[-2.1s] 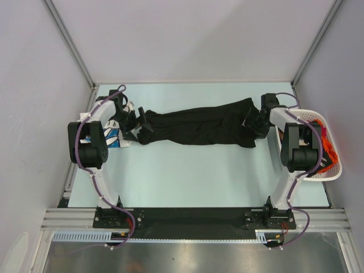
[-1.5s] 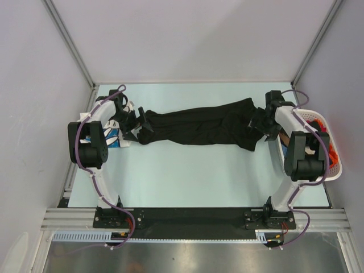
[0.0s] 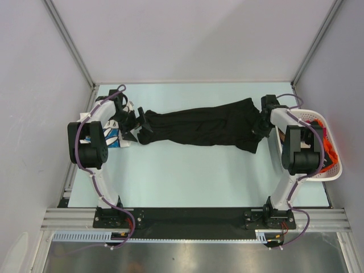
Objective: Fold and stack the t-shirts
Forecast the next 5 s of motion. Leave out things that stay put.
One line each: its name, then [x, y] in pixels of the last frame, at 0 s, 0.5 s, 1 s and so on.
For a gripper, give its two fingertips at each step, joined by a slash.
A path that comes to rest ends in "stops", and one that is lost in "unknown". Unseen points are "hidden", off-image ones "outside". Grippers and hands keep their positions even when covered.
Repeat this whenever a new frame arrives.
robot's left gripper: [138, 141]/[152, 131] [138, 141]/[152, 131] [135, 143]/[150, 134] [136, 144]/[150, 135] [146, 139]/[152, 136] [149, 137]/[149, 137] [147, 139]/[147, 139] [136, 141]/[151, 133] [150, 116]/[150, 116] [153, 112]/[166, 105] [166, 117]/[178, 111]
robot's right gripper: [256, 138]/[256, 138] [261, 129]/[262, 130] [257, 128]/[273, 139] [251, 147]/[265, 157] [252, 148]/[256, 151] [257, 149]/[257, 149] [262, 152]/[262, 152] [252, 144]/[269, 152] [248, 136]/[264, 146] [246, 141]/[259, 155] [246, 153]/[252, 171]

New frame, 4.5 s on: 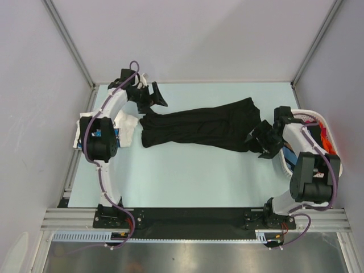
robot's left gripper: [154, 112]/[167, 105] [167, 116]/[179, 111] [156, 112]/[169, 107] [140, 110]/[154, 105] [144, 120]/[155, 116] [149, 120]/[149, 120] [140, 122]/[155, 117] [140, 121]/[155, 115] [143, 114]/[152, 111] [149, 114]/[152, 112] [149, 114]/[149, 114]
robot's right gripper: [246, 142]/[259, 156] [246, 154]/[252, 171] [247, 146]/[252, 163] [246, 139]/[251, 155] [247, 138]/[252, 154] [247, 138]/[252, 155] stops

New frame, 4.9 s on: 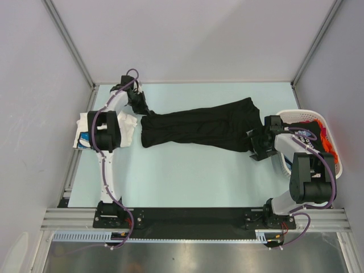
black t-shirt: [208, 127] [206, 127] [205, 126] [205, 126] [204, 125] [203, 125] [202, 123] [202, 125] [200, 130] [200, 134] [200, 135]
robot's left gripper: [150, 114]/[150, 114] [141, 115]/[141, 115] [132, 119]/[146, 112] [140, 107]/[140, 107] [147, 120]/[147, 120] [143, 122]/[143, 122] [142, 129]/[142, 129] [152, 151]/[152, 151] [175, 170]/[175, 170] [186, 174]/[188, 173] [162, 151]/[180, 148]
robot's right gripper: [245, 139]/[251, 155] [244, 140]/[251, 156] [245, 139]/[251, 156] [246, 142]/[250, 157] [247, 141]/[247, 141] [245, 135]/[245, 135] [248, 131]/[248, 131] [247, 118]/[247, 118] [228, 95]/[228, 95] [219, 102]/[228, 105] [249, 91]/[266, 99]

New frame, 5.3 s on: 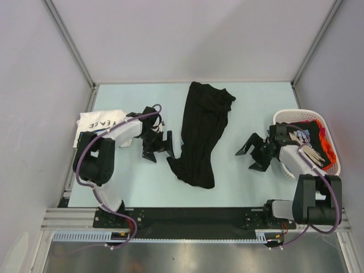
black t-shirt: [200, 135] [200, 135] [199, 135] [199, 136] [198, 141] [196, 145] [196, 145] [196, 145] [196, 145] [195, 142] [195, 138]
robot's left gripper: [157, 162]/[174, 158] [162, 160]/[178, 156] [172, 162]/[175, 161] [172, 174]/[172, 174] [163, 194]/[169, 192] [164, 163]/[179, 162] [174, 118]/[186, 112] [166, 115]/[176, 105] [189, 113]/[191, 110] [181, 109]/[181, 109] [172, 108]/[177, 102]
robot's right gripper: [236, 154]/[249, 166] [221, 171]/[231, 183] [206, 176]/[213, 183] [213, 174]/[213, 174] [221, 186]/[221, 186] [219, 157]/[236, 163] [226, 125]/[242, 133] [222, 109]/[235, 116] [224, 111]/[226, 113] [225, 110]/[225, 110] [219, 95]/[225, 98]

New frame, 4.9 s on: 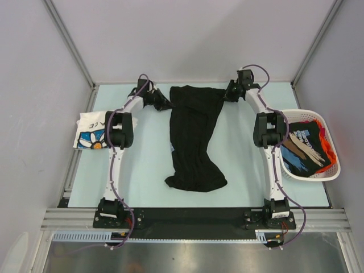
robot's left gripper: [174, 107]/[174, 106] [168, 92]/[176, 83] [186, 104]/[190, 98] [191, 103]/[191, 103] [180, 102]/[180, 102] [175, 109]/[182, 98] [172, 159]/[184, 151] [158, 186]/[172, 178] [164, 183]/[177, 176] [176, 185]/[176, 185] [170, 189]/[170, 189]
robot's right gripper: [222, 99]/[223, 100] [222, 94]/[234, 100] [229, 92]/[241, 98] [229, 97]/[241, 103] [228, 104]/[239, 110] [227, 131]/[239, 139] [223, 172]/[235, 179] [223, 188]/[235, 194] [222, 180]/[232, 185] [223, 179]/[223, 179] [231, 182]/[231, 182]

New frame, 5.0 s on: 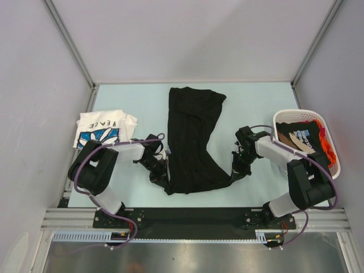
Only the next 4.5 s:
black t-shirt: [194, 141] [193, 145] [192, 150] [192, 151] [192, 150] [192, 149] [191, 149] stops
robot's left gripper: [171, 189]/[171, 189] [169, 191]/[169, 191] [155, 199]/[172, 194] [165, 175]/[181, 170] [167, 189]/[184, 186] [160, 195]/[175, 194] [154, 197]/[172, 197] [157, 175]/[176, 176] [155, 176]/[174, 178] [148, 179]/[168, 180]
robot's right gripper: [231, 182]/[231, 182] [230, 192]/[230, 192] [226, 206]/[237, 207] [222, 194]/[239, 195] [225, 203]/[234, 206] [219, 193]/[219, 193] [220, 189]/[220, 189] [214, 184]/[214, 184] [199, 191]/[199, 191] [186, 194]/[186, 194]

